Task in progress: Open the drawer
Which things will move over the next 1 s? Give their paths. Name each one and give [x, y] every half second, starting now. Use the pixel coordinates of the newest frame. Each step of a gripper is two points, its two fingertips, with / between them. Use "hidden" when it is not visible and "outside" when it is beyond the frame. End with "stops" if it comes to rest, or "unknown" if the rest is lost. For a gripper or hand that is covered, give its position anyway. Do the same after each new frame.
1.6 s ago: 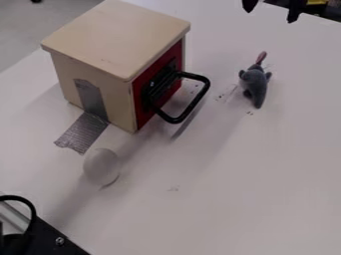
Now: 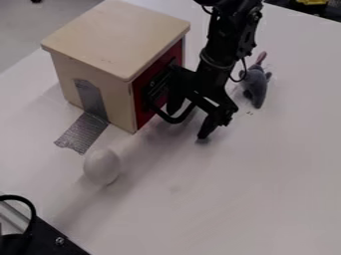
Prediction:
red-fronted wooden drawer: [137, 77] [152, 83] [182, 96]
black robot gripper: [170, 114]/[200, 138] [196, 128]/[210, 139] [231, 145]/[241, 154]

